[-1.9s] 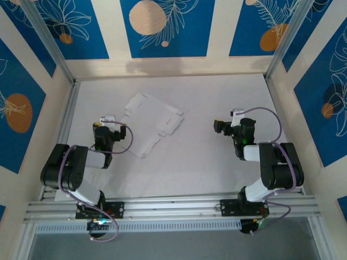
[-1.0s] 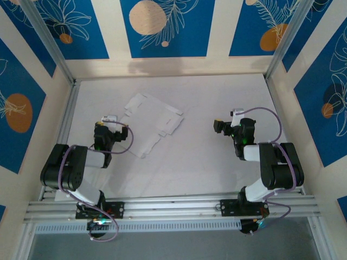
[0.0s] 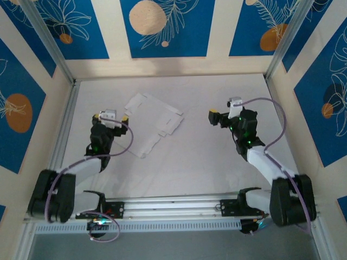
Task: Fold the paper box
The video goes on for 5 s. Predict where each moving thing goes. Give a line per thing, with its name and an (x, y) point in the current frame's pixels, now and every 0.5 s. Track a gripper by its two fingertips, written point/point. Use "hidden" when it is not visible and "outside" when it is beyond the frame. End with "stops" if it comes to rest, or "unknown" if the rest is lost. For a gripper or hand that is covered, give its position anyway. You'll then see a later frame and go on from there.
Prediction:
white and blue paper box: (146, 124) (146, 124) (146, 124) (146, 124) (146, 124) (146, 124) (146, 126) (152, 131) (157, 135) stops
robot's left gripper: (103, 114)/(124, 116) (114, 94)/(135, 94) (122, 129)/(142, 127) (118, 131)/(137, 130) (118, 131)/(138, 130) (118, 131)/(137, 130) (118, 131)/(137, 131) (119, 131)/(138, 130) (134, 122)/(150, 113) (147, 124)/(157, 110) (148, 116)/(155, 104)
robot's right gripper: (212, 110)/(230, 106) (202, 86)/(218, 89) (177, 108)/(191, 117) (174, 118)/(182, 126) (175, 123)/(181, 128) (178, 121)/(183, 125) (180, 119)/(180, 119) (186, 119)/(186, 119) (189, 118)/(190, 117) (185, 118)/(186, 118) (185, 118)/(185, 118)

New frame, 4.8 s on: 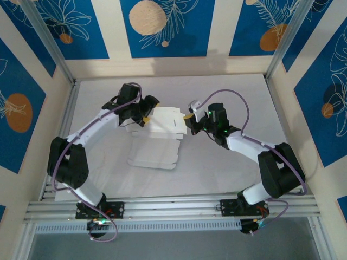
white and blue paper box: (157, 137) (156, 137) (153, 138) (146, 141) (144, 144) (145, 141) (146, 138) (144, 142) (142, 146) stops
robot's left gripper: (149, 118)/(157, 105) (151, 113)/(154, 107) (154, 110)/(154, 110) (151, 114)/(151, 114) (149, 120)/(149, 120) (149, 117)/(149, 117) (148, 118)/(148, 118) (145, 118)/(145, 118) (143, 122)/(143, 122) stops
robot's right gripper: (184, 118)/(184, 118) (185, 119)/(185, 118) (184, 121)/(185, 121) (185, 123)/(192, 117) (182, 116)/(187, 118) (171, 126)/(177, 132) (164, 126)/(170, 131) (170, 111)/(178, 116) (170, 122)/(176, 126) (163, 123)/(169, 128) (162, 125)/(168, 130)

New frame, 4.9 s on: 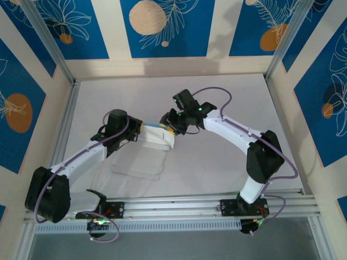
robot's right gripper: (162, 125)/(168, 130) (157, 125)/(164, 132) (156, 128)/(158, 131) (156, 126)/(157, 127) (166, 128)/(173, 134) (174, 149)/(176, 150) (171, 144)/(172, 145) (175, 148)/(177, 148) (172, 142)/(174, 143) (168, 143)/(170, 144) (167, 141)/(170, 143)

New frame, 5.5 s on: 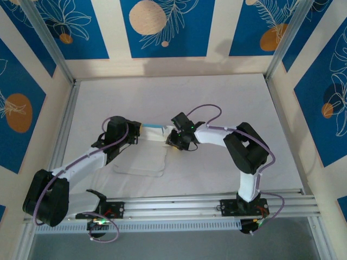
robot's right gripper: (169, 144)/(173, 146) (164, 142)/(168, 144) (162, 141)/(165, 143) (161, 142)/(165, 144) (161, 140)/(165, 142) (159, 140)/(162, 142) (159, 141)/(162, 143) (157, 138)/(161, 140) (159, 139)/(160, 140) (158, 139)/(160, 140) (161, 140)/(165, 141)

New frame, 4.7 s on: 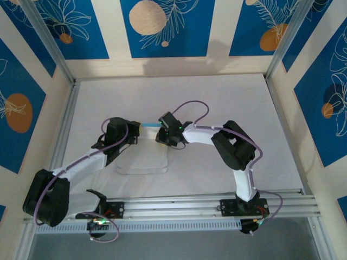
white and blue paper box: (142, 147) (141, 148) (140, 149) (138, 150) (137, 151) (135, 152) (131, 158) (129, 158) (133, 148) (138, 139) (141, 136)
robot's left gripper: (141, 125)/(141, 125) (140, 125)/(140, 125) (140, 126)/(140, 126) (138, 128)/(138, 128) (136, 129)/(136, 129) (135, 129)/(135, 129) (134, 131)/(134, 131) (133, 133)/(133, 133) (139, 120)/(139, 120) (144, 114)/(144, 114) (145, 118)/(145, 118)
robot's right gripper: (159, 140)/(162, 141) (161, 140)/(165, 141) (173, 140)/(177, 141) (180, 125)/(185, 127) (168, 129)/(173, 131) (165, 141)/(169, 143) (158, 145)/(162, 145) (158, 147)/(161, 145) (161, 140)/(164, 138) (165, 132)/(169, 128) (179, 121)/(182, 118)

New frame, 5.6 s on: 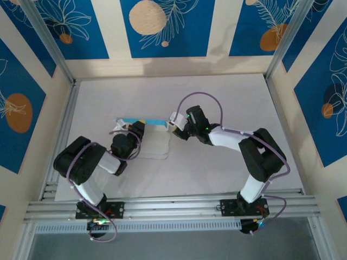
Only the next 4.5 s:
white and blue paper box: (142, 138) (142, 137) (142, 136) (141, 136) (140, 137) (139, 138) (138, 139) (138, 140) (136, 141) (135, 143)
robot's left gripper: (144, 121)/(144, 121) (145, 119)/(145, 119) (145, 116)/(145, 116) stops
robot's right gripper: (174, 130)/(176, 126) (183, 116)/(185, 113) (176, 120)/(178, 118) (171, 126)/(172, 123) (168, 127)/(169, 123) (166, 126)/(167, 122) (167, 126)/(168, 122) (165, 126)/(168, 122) (161, 127)/(165, 121) (157, 130)/(165, 120)

